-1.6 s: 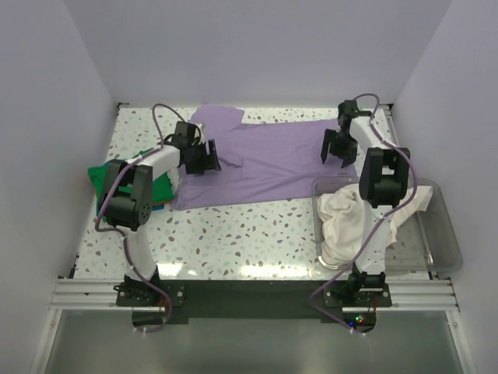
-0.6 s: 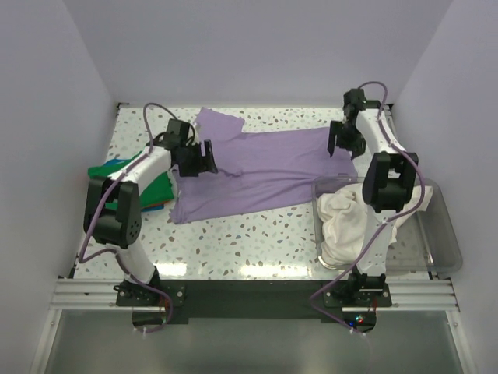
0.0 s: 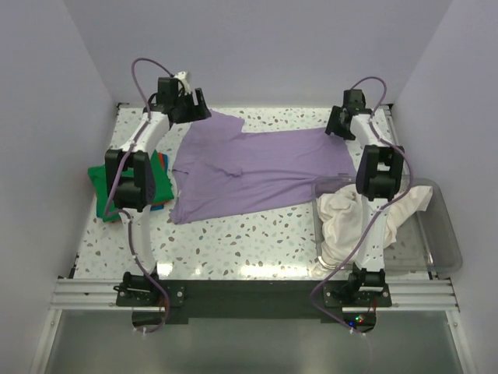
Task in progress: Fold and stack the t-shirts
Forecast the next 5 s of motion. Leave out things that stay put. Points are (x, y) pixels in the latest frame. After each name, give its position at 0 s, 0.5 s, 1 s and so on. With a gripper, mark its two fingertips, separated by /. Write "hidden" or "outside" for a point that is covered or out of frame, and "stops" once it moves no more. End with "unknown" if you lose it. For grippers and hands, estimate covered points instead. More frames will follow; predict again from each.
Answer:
robot's left gripper: (193, 117)/(210, 114) (194, 106)/(211, 104) (191, 112)/(208, 110) (193, 110)/(208, 108) (197, 112)/(211, 111) (204, 109)/(213, 108) (198, 114)/(212, 112) (195, 117)/(210, 117) (189, 118)/(205, 117) (186, 118)/(200, 117) (194, 118)/(197, 118)
robot's right gripper: (329, 133)/(344, 137) (330, 127)/(343, 131) (336, 129)/(337, 129) (337, 134)/(337, 134) (335, 134)/(335, 134) (334, 134)/(334, 134) (333, 135)/(333, 135) stops

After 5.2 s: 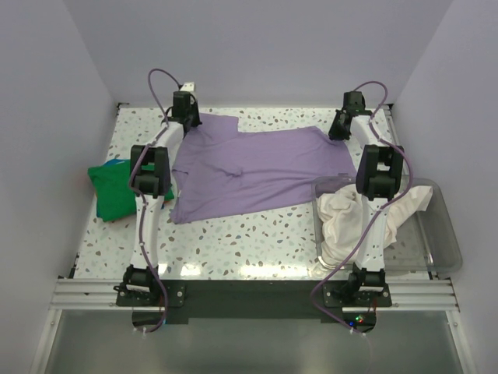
purple t-shirt: (257, 168) (257, 167) (257, 157) (257, 153) (260, 157) (261, 166) (262, 169) stops
robot's left gripper: (197, 118)/(197, 118) (201, 110)/(201, 110) (200, 95)/(200, 95) (200, 89)/(200, 89) (195, 105)/(195, 105) (188, 134)/(188, 134) (185, 140)/(185, 140) (193, 157)/(199, 159) (195, 157)/(204, 158) (219, 140)/(228, 141) (224, 144)/(233, 145)
robot's right gripper: (331, 138)/(331, 138) (335, 135)/(335, 135) (338, 118)/(338, 118) (335, 111)/(335, 111) (338, 116)/(338, 116) (346, 132)/(346, 132) (352, 137)/(352, 137) (350, 149)/(356, 152) (344, 137)/(356, 142) (330, 142)/(341, 147) (327, 147)/(337, 153)

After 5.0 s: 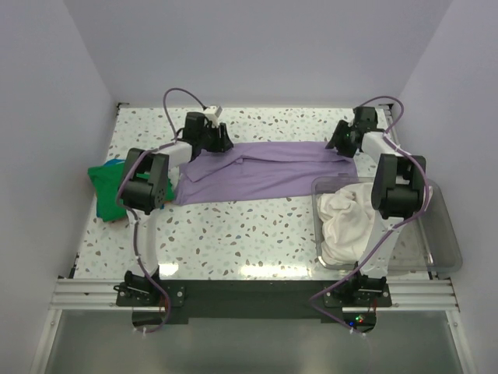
robot's left gripper: (224, 144)/(233, 145) (230, 146)/(233, 147) (233, 146)/(234, 147) (231, 155)/(232, 155) (231, 169)/(236, 169) (241, 181)/(247, 180) (209, 158)/(218, 156) (181, 163)/(193, 159) (184, 164)/(195, 159) (185, 167)/(196, 162) (193, 168)/(203, 164)
robot's right gripper: (327, 147)/(337, 153) (326, 149)/(336, 154) (325, 151)/(335, 156) (324, 150)/(334, 155) (324, 148)/(334, 153) (324, 148)/(334, 153) (320, 150)/(330, 154) (249, 161)/(260, 162) (239, 181)/(249, 181) (238, 180)/(245, 180) (237, 183)/(241, 184)

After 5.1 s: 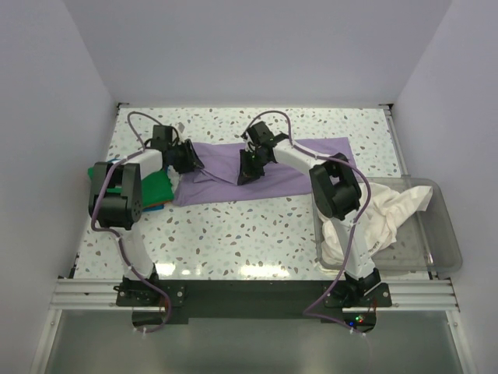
robot's left gripper: (197, 169)/(203, 166) (203, 176)/(204, 176) (205, 187)/(211, 184) (205, 179)/(212, 175) (206, 188)/(215, 185) (206, 161)/(217, 156) (183, 147)/(193, 141) (185, 150)/(194, 144) (183, 144)/(192, 138) (192, 138)/(201, 133) (209, 153)/(217, 148)
robot's right gripper: (238, 184)/(240, 184) (240, 186)/(241, 186) (245, 184)/(245, 184) (244, 184)/(245, 184) (248, 181)/(249, 181) (259, 159)/(271, 162) (311, 135)/(324, 141) (322, 152)/(335, 158) (324, 149)/(337, 155) (324, 149)/(337, 154) (332, 144)/(344, 150)

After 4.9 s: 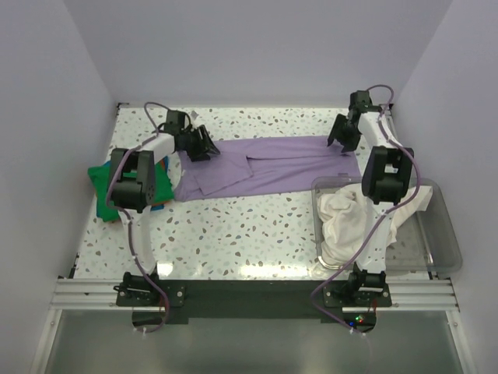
purple t-shirt: (265, 166) (260, 158) (258, 156) (258, 156) (258, 156) (258, 156) (258, 156) (258, 156) (257, 151) (251, 149) (242, 156)
robot's left gripper: (210, 158)/(219, 152) (203, 139)/(212, 134) (200, 137)/(210, 132) (199, 140)/(208, 135) (197, 153)/(207, 148) (196, 154)/(206, 149) (197, 149)/(208, 145) (199, 150)/(210, 145) (203, 157)/(213, 151) (192, 141)/(202, 135) (188, 138)/(198, 132)
robot's right gripper: (329, 145)/(342, 151) (339, 147)/(350, 152) (338, 147)/(347, 152) (338, 143)/(345, 146) (342, 144)/(342, 144) (346, 136)/(346, 136) (341, 138)/(354, 143) (334, 132)/(348, 137) (315, 141)/(328, 146) (305, 149)/(318, 152) (292, 171)/(306, 173)

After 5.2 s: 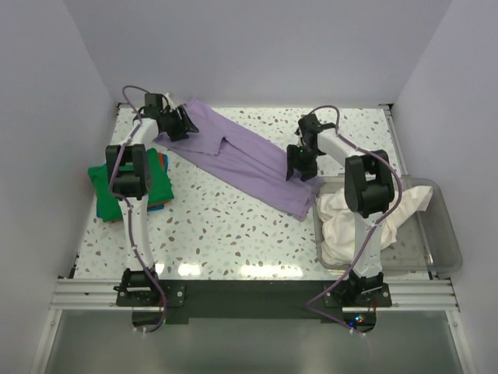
purple t-shirt: (239, 160) (237, 173) (239, 184) (237, 188) (241, 190) (241, 193) stops
robot's left gripper: (188, 136)/(198, 131) (190, 134)/(200, 129) (201, 133)/(211, 130) (215, 132)/(226, 129) (223, 132)/(234, 130) (208, 145)/(222, 144) (202, 213)/(218, 213) (206, 251)/(222, 250) (214, 266)/(227, 265) (213, 270)/(222, 268) (216, 273)/(218, 272)
robot's right gripper: (287, 180)/(300, 181) (278, 203)/(292, 204) (266, 228)/(279, 229) (252, 241)/(264, 243) (250, 240)/(265, 239) (266, 237)/(282, 233) (282, 255)/(294, 253) (285, 259)/(295, 257) (286, 266)/(295, 265) (286, 267)/(294, 266) (286, 266)/(289, 266)

